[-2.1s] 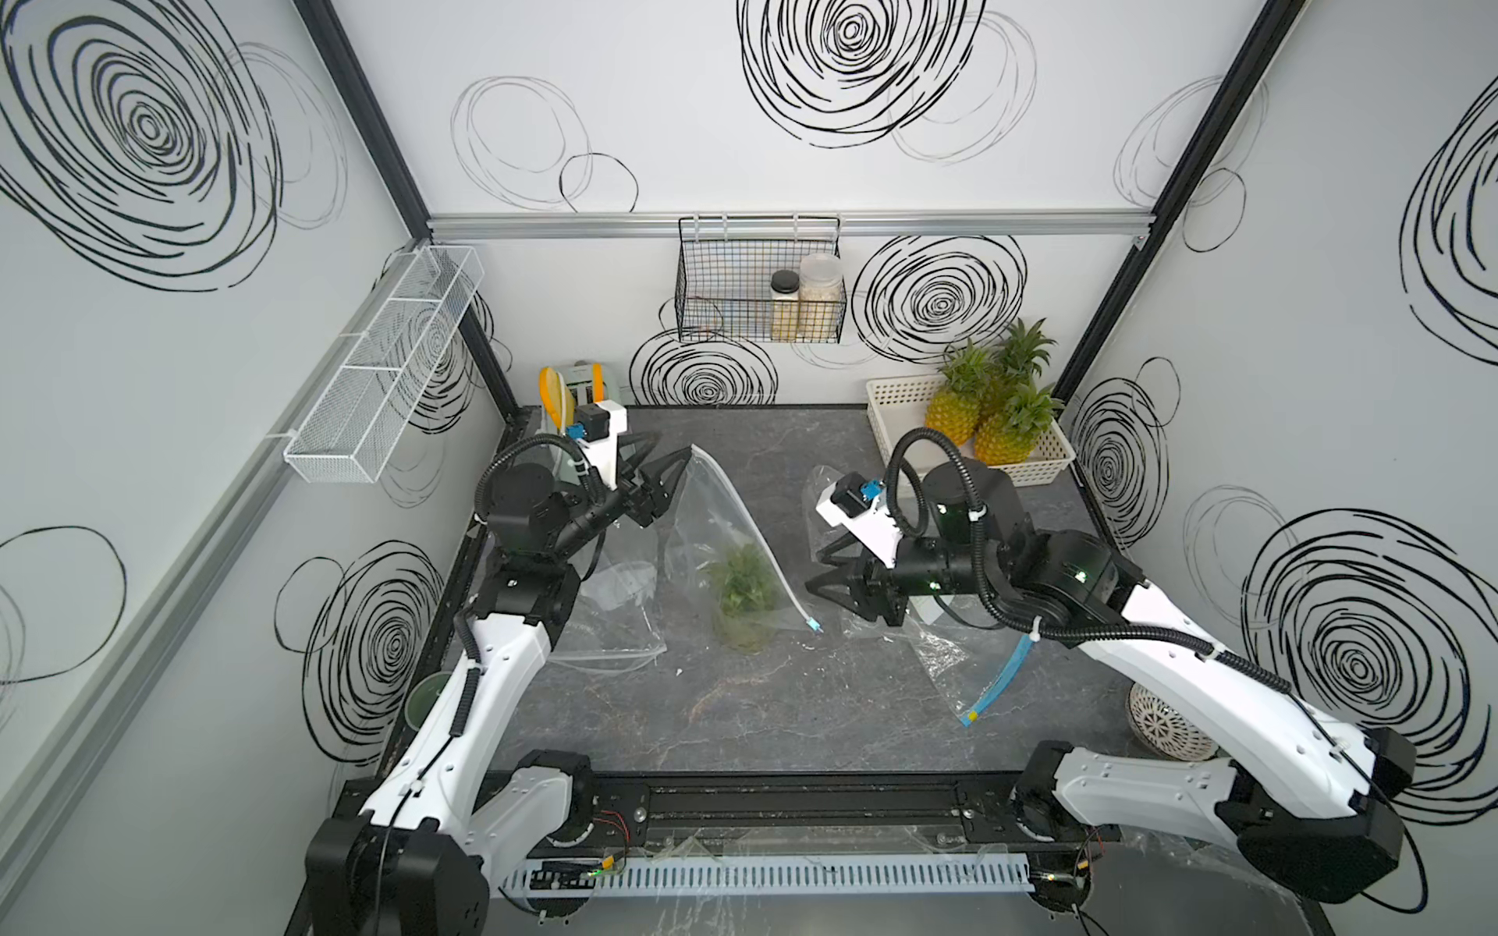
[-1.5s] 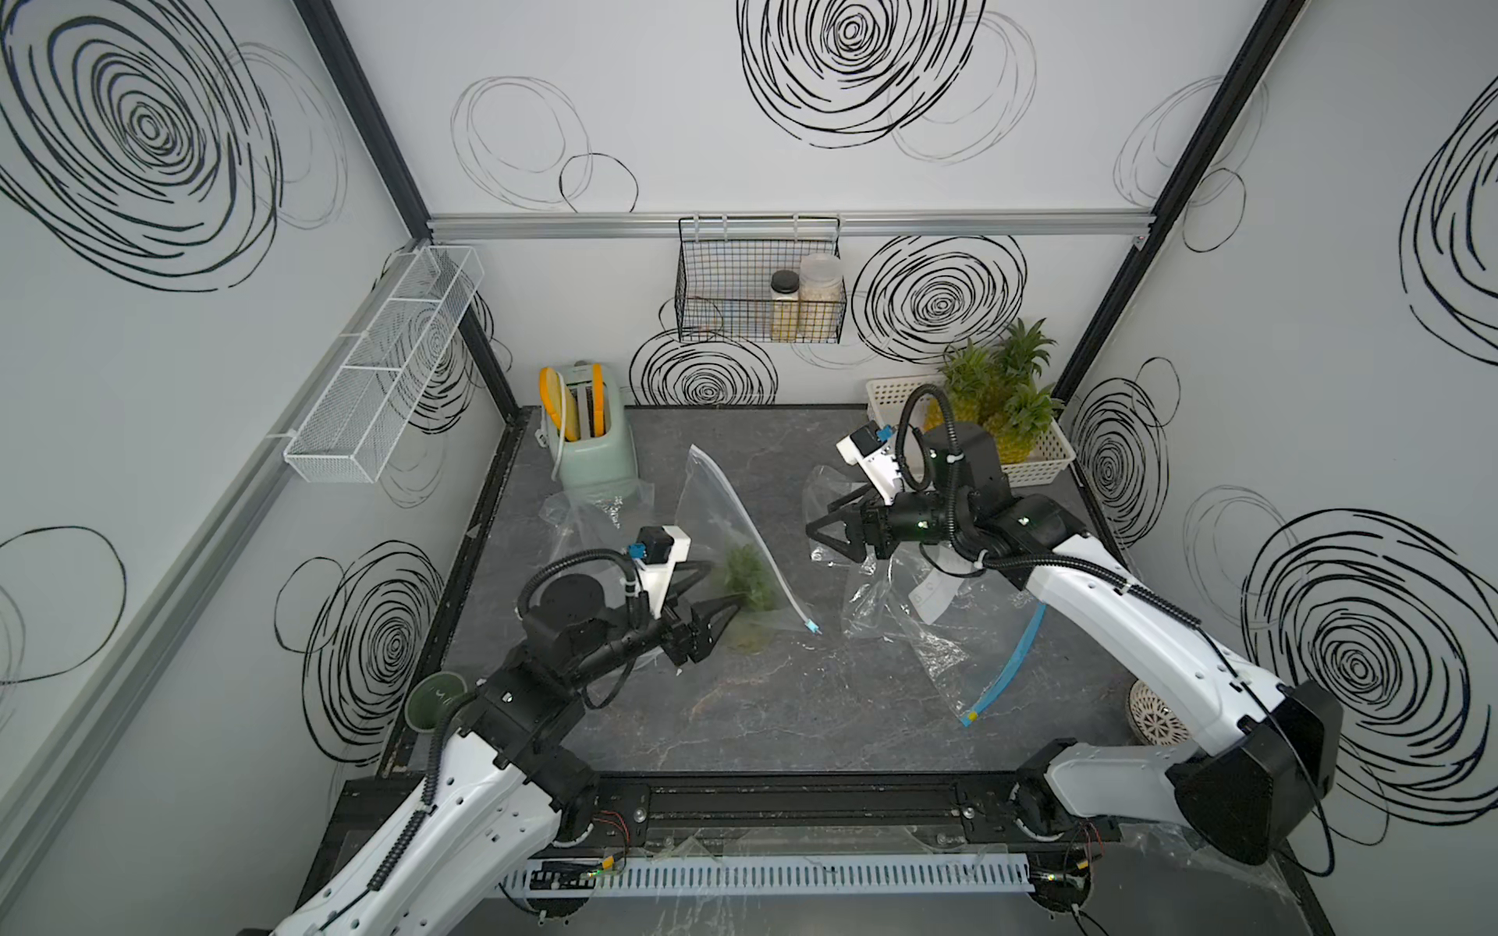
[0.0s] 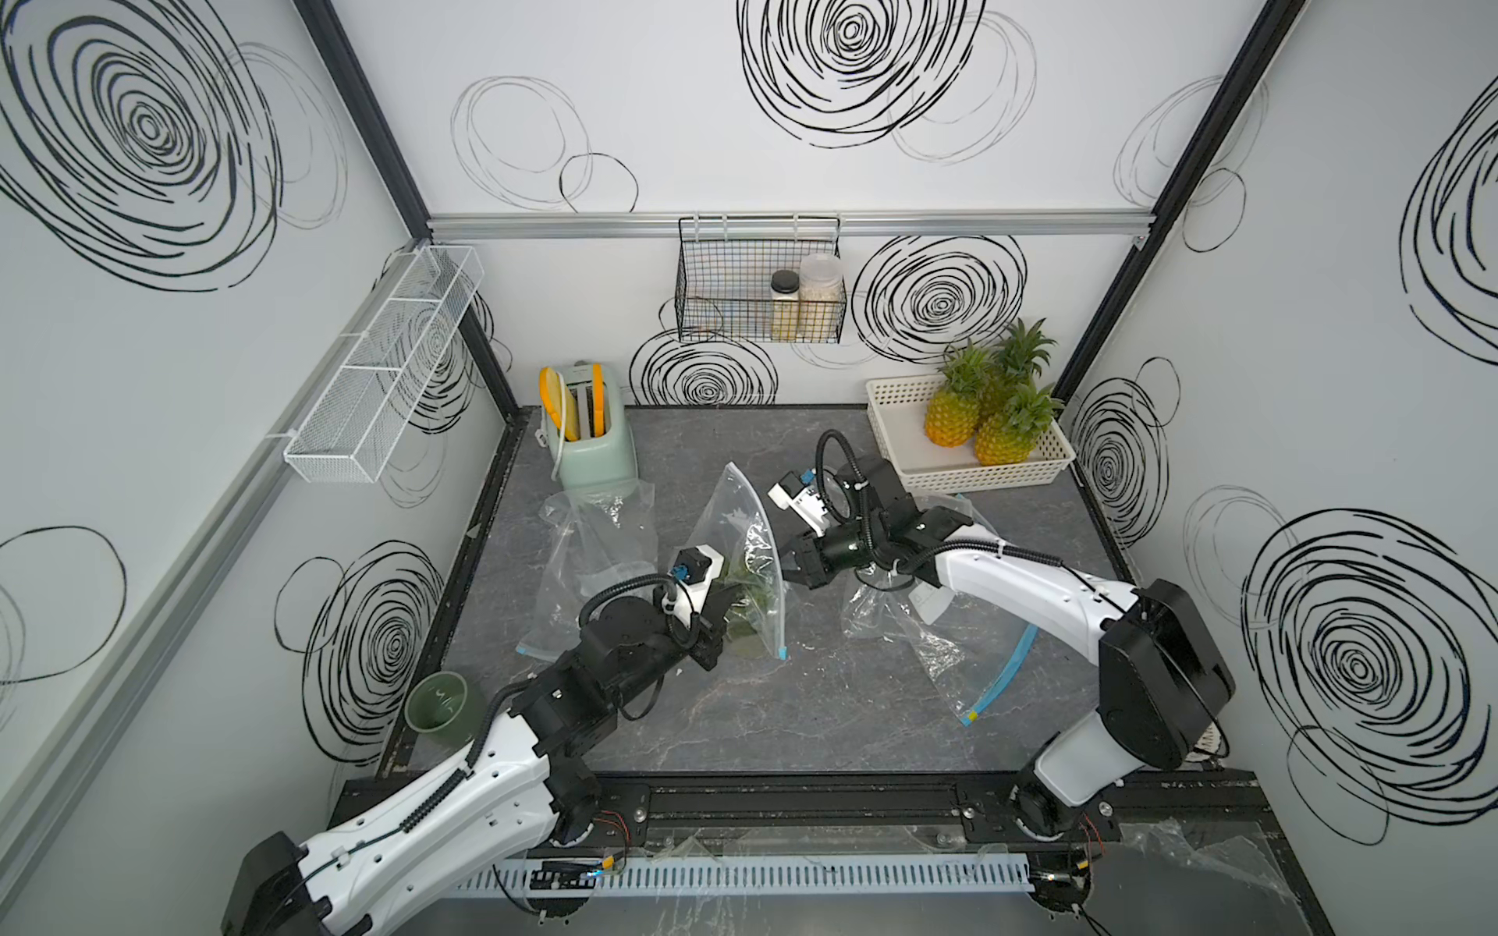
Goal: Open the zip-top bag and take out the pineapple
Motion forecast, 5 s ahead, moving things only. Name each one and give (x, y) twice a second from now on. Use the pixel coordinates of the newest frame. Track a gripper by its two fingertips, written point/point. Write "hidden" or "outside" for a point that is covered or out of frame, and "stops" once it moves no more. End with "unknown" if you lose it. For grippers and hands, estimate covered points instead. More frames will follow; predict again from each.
pineapple: (744, 597) (760, 603) (776, 610) (788, 617) (785, 623) (784, 625) (786, 623) (788, 622) (788, 622) (789, 615) (804, 576)
clear zip-top bag with white zipper: (733, 562) (749, 569) (764, 577) (777, 583) (775, 587) (775, 589) (778, 590) (783, 590) (783, 592) (785, 588) (804, 557)
robot's left gripper: (739, 586)/(740, 588) (717, 591)/(719, 592) (713, 602)/(714, 602) (733, 607)/(734, 608) (743, 616)/(744, 617) (742, 617)/(743, 618) (749, 625)/(750, 626) (755, 620)/(756, 621) (759, 624)/(760, 625) (752, 630)/(753, 631) (743, 623)/(764, 640)
robot's right gripper: (763, 571)/(764, 570) (810, 561)/(810, 561) (825, 568)/(825, 568) (824, 555)/(836, 544) (785, 599)/(793, 588) (789, 600)/(808, 584) (777, 595)/(808, 575) (772, 603)/(809, 585) (774, 616)/(811, 602) (772, 612)/(806, 599) (799, 595)/(801, 594)

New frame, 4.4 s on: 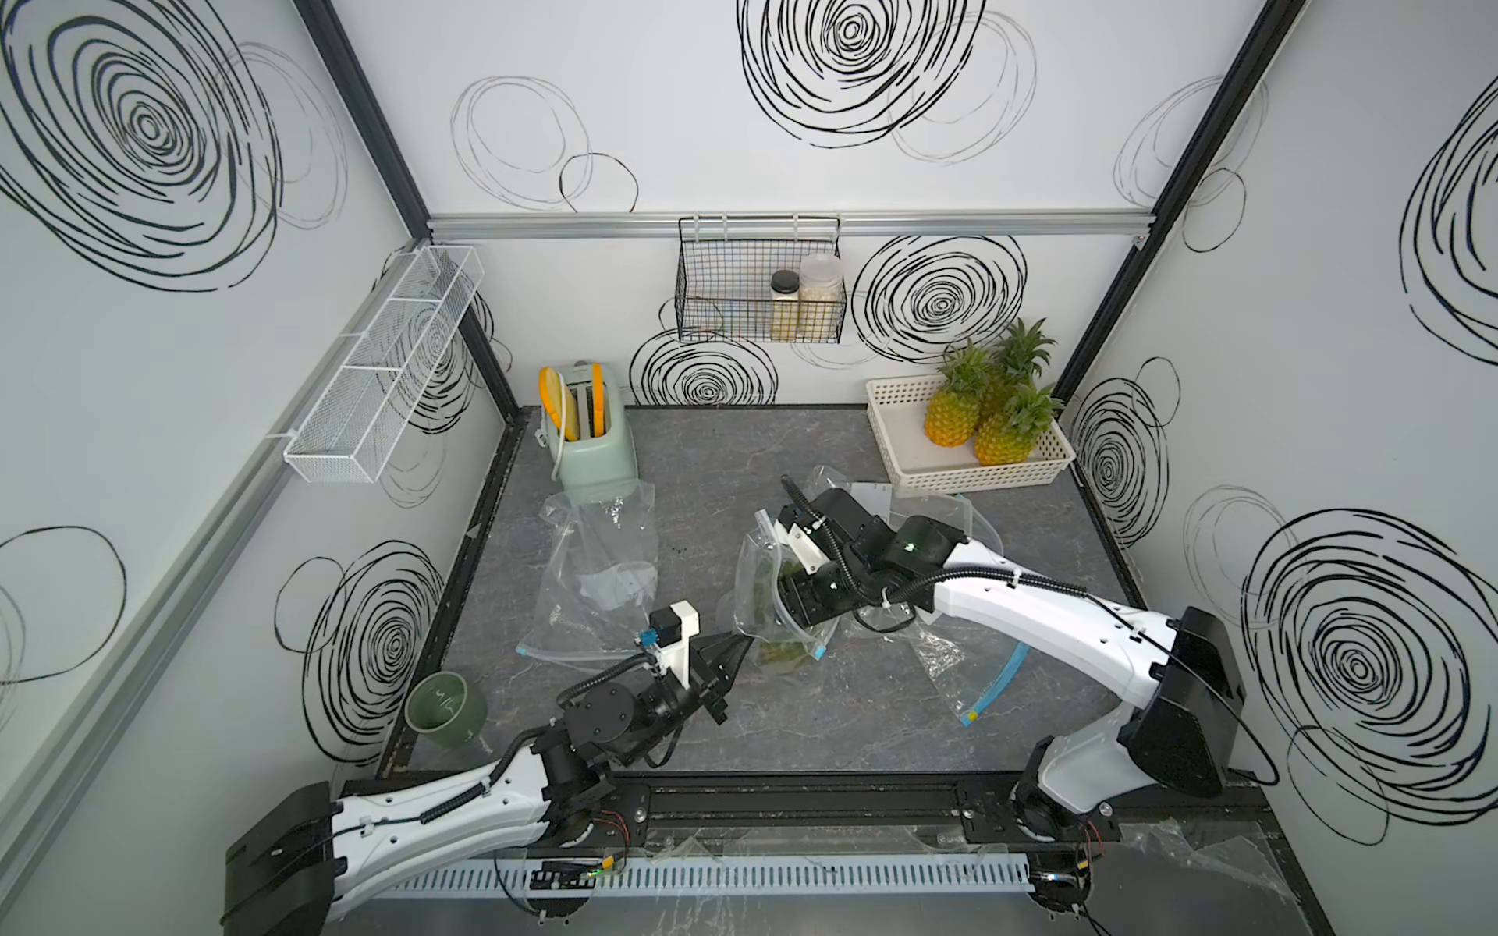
pineapple: (786, 622) (801, 583) (810, 546) (801, 517) (815, 516) (816, 569) (817, 601) stops
clear zip-top bag with white zipper: (782, 594) (800, 563) (813, 532) (806, 504) (811, 504) (819, 546) (825, 571) stops
robot's left gripper: (753, 629)/(754, 630) (749, 629)/(758, 637) (704, 592)/(738, 618) (739, 607)/(765, 629) (757, 588)/(781, 614) (747, 585)/(775, 615) (696, 577)/(729, 601) (700, 583)/(733, 605) (696, 587)/(727, 611) (695, 594)/(726, 617) (703, 608)/(731, 627)
robot's right gripper: (772, 612)/(807, 599) (787, 599)/(790, 598) (842, 534)/(844, 533) (838, 494)/(839, 493) (832, 495)/(832, 495) (820, 533)/(821, 533) (833, 579)/(834, 579) (832, 581)/(856, 567) (816, 576)/(849, 560) (810, 584)/(844, 571) (845, 564)/(849, 563)

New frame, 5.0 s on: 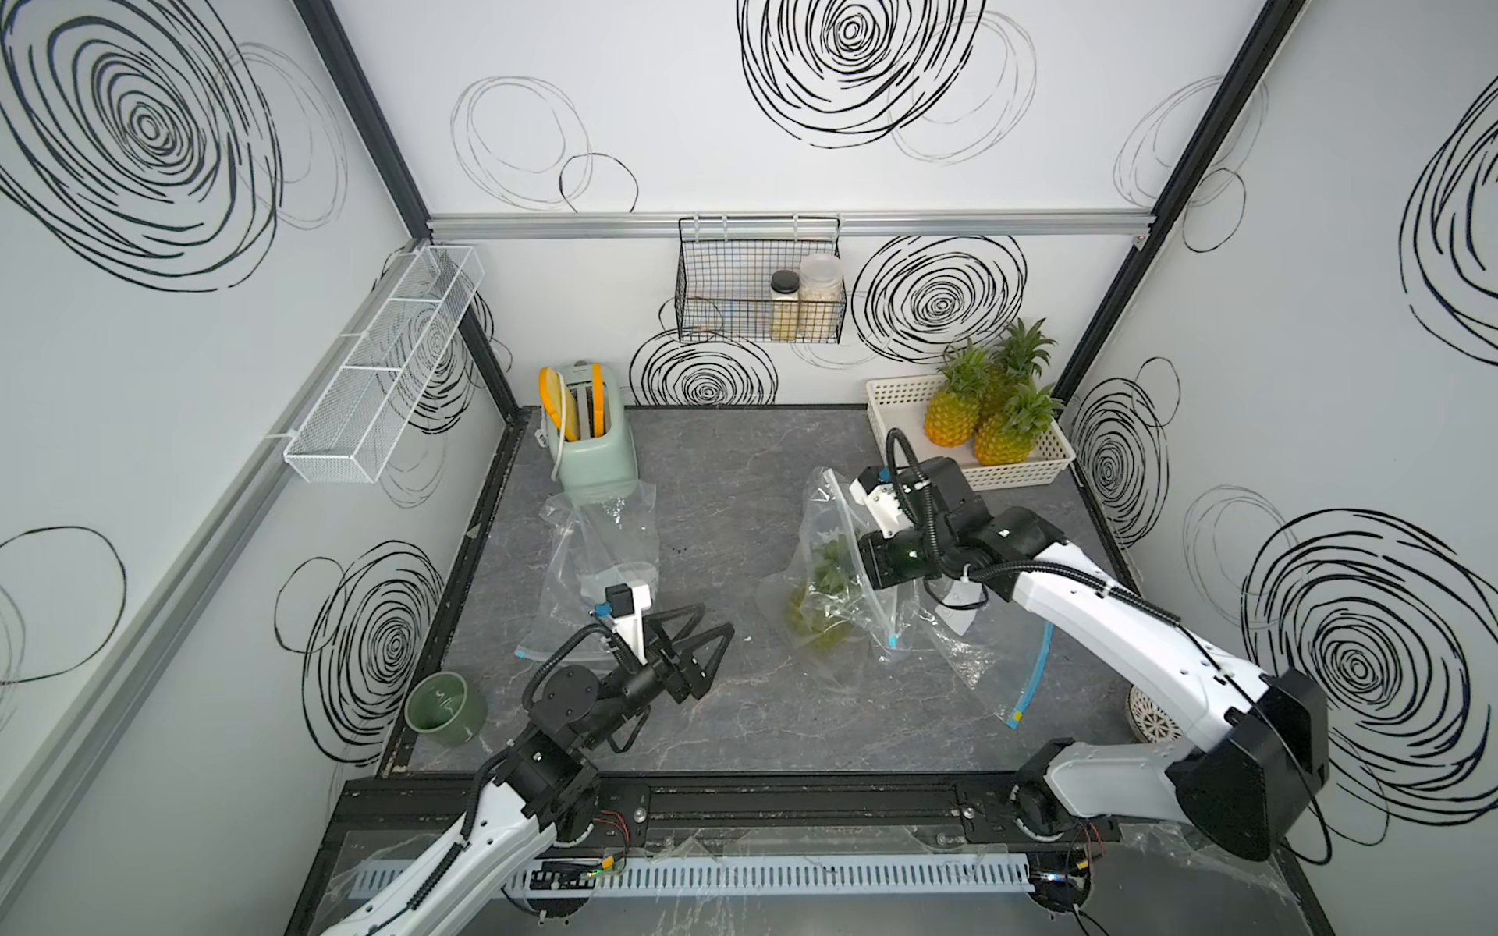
pineapple: (826, 599) (808, 561) (789, 523) (774, 515) (805, 496) (827, 497) (832, 505) (827, 515) (832, 537) (844, 556) (866, 535)
clear zip-top bag with white zipper: (836, 571) (821, 540) (806, 509) (786, 500) (768, 492) (734, 486) (741, 479) (737, 466) (736, 454) (726, 446) (731, 488)
robot's left gripper: (703, 608)/(731, 627) (741, 624)/(763, 650) (753, 611)/(779, 633) (767, 568)/(786, 587) (748, 541)/(749, 541) (681, 526)/(682, 526) (669, 503)/(670, 503) (665, 457)/(666, 457) (641, 397)/(643, 396) (631, 411)/(633, 411) (641, 424)/(643, 424)
robot's right gripper: (845, 564)/(849, 563) (856, 491)/(860, 490) (845, 462)/(848, 462) (817, 482)/(820, 481) (846, 462)/(849, 461) (875, 469)/(878, 468) (883, 479)/(886, 477) (879, 487)/(881, 485) (877, 513)/(880, 512) (883, 523)/(886, 521) (895, 522)/(899, 520)

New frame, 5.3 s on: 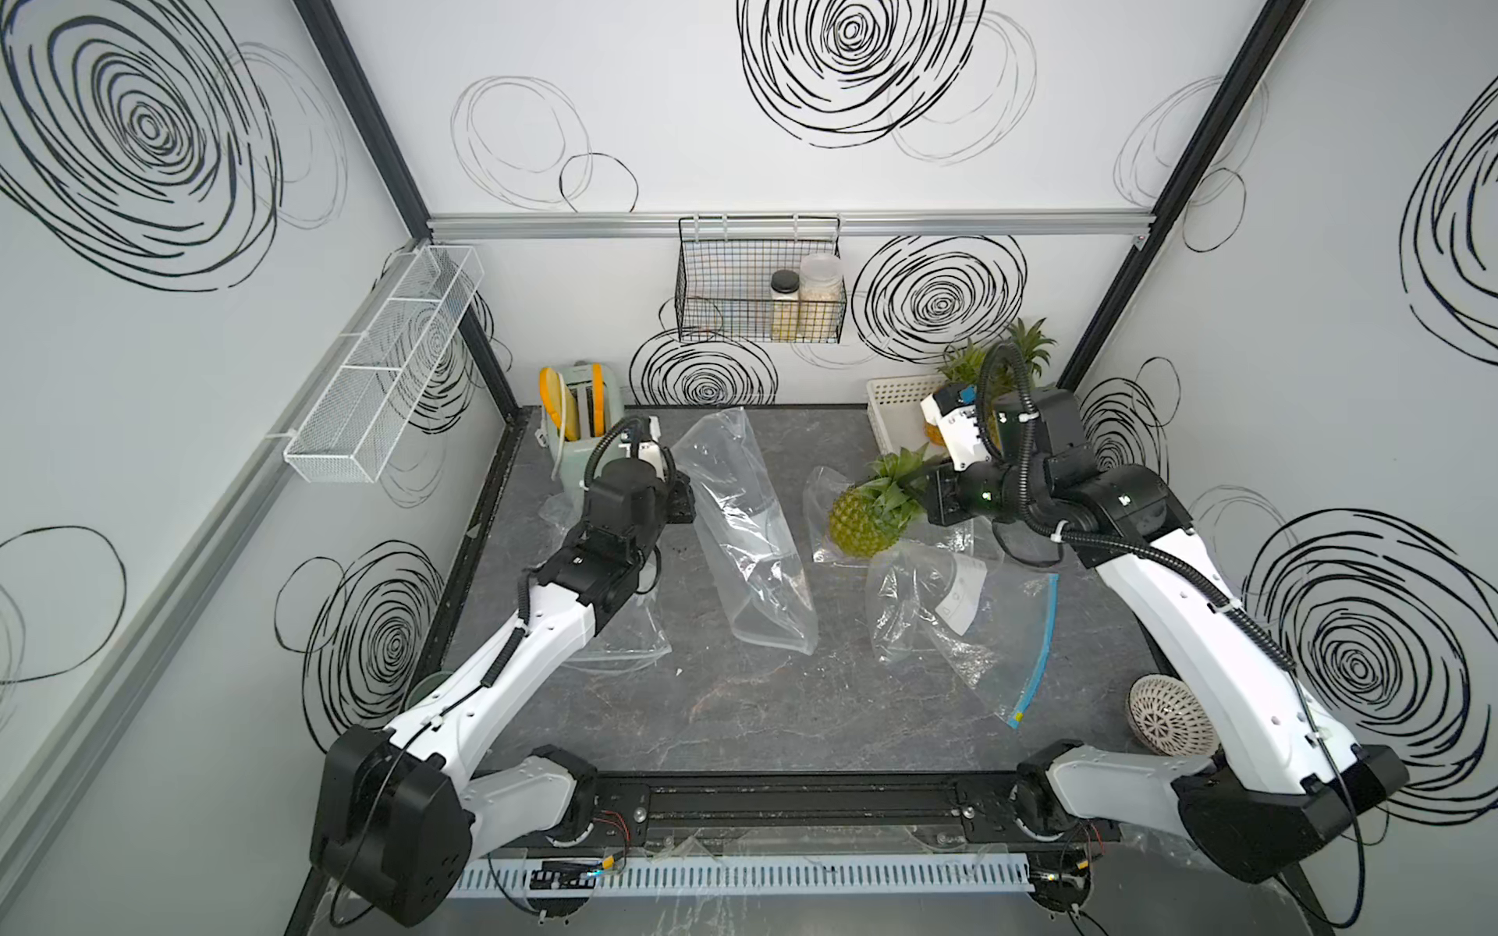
pineapple: (880, 508) (894, 456) (920, 432) (942, 413) (945, 421) stops
clear zip-top bag with white zipper: (747, 531) (747, 564) stops
robot's left gripper: (674, 465)/(676, 464) (661, 496)/(705, 499) (673, 461)/(732, 469) (685, 472)/(745, 484) (683, 481)/(742, 494) (683, 484)/(742, 496) (684, 489)/(742, 500) (685, 492)/(742, 503) (683, 491)/(741, 501) (653, 500)/(715, 511) (602, 559)/(666, 561)
robot's right gripper: (903, 483)/(908, 481) (911, 432)/(917, 431) (939, 401)/(945, 401) (952, 390)/(958, 390) (954, 394)/(960, 394) (961, 412)/(966, 413) (962, 420)/(967, 421) (962, 410)/(979, 413) (960, 409)/(1014, 417) (966, 453)/(1028, 456) (913, 555)/(973, 548)

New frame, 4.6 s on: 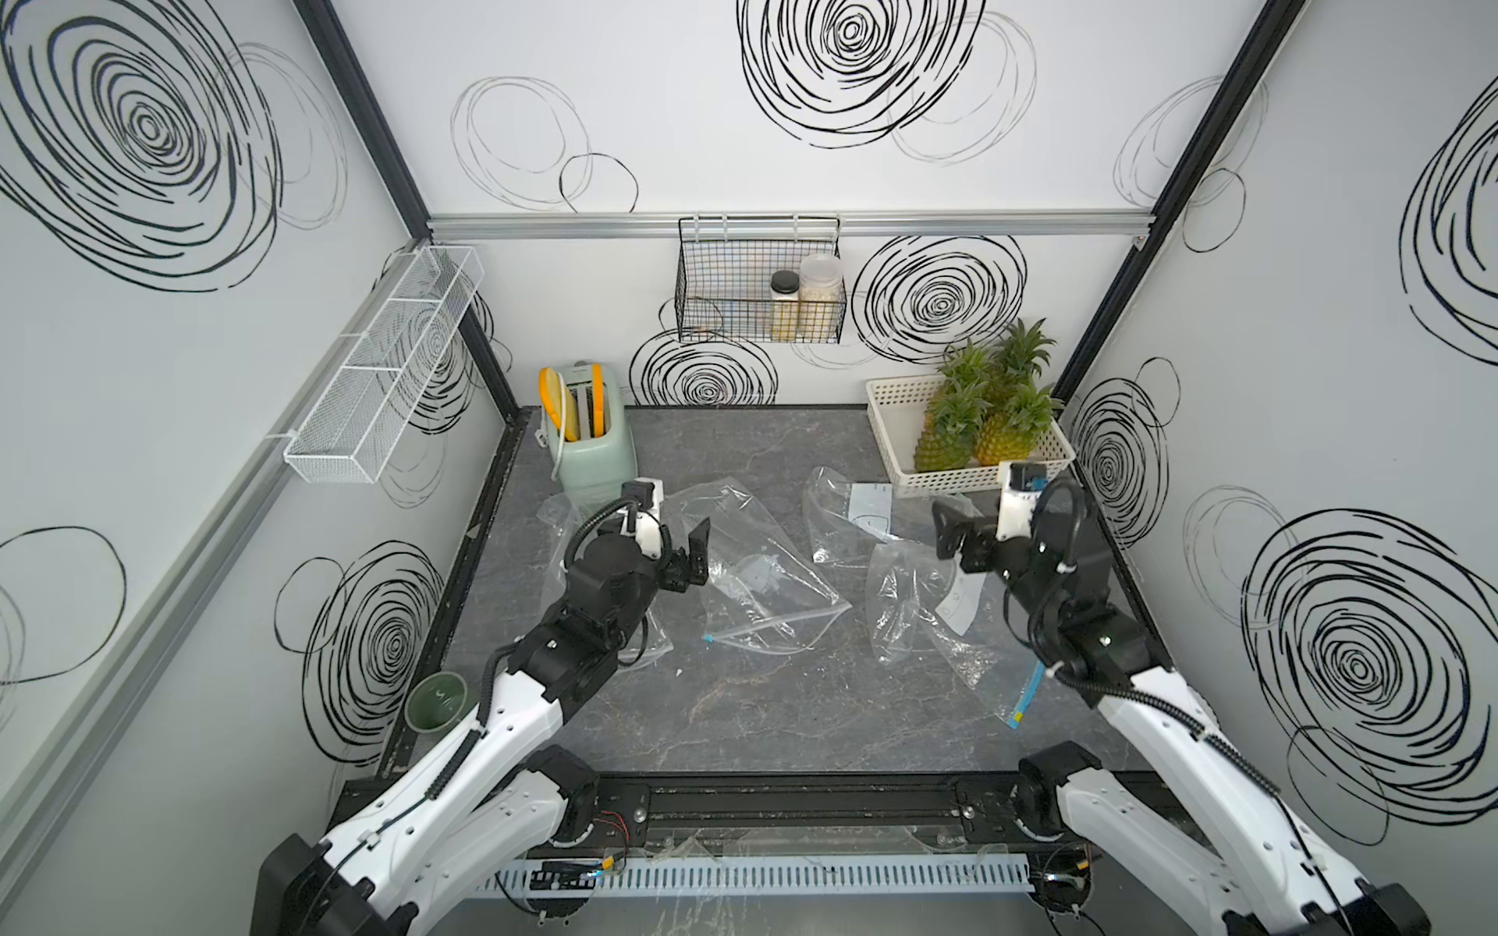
robot's left gripper: (645, 513)/(707, 523) (589, 565)/(654, 564) (542, 577)/(603, 561) (553, 545)/(613, 536) (576, 537)/(634, 535) (587, 531)/(645, 532) stops
robot's right gripper: (937, 504)/(997, 502) (916, 560)/(978, 553) (928, 575)/(992, 566) (948, 560)/(1013, 559) (955, 555)/(1019, 556) (964, 550)/(1028, 554) (970, 542)/(1031, 548) (970, 534)/(1030, 539) stops

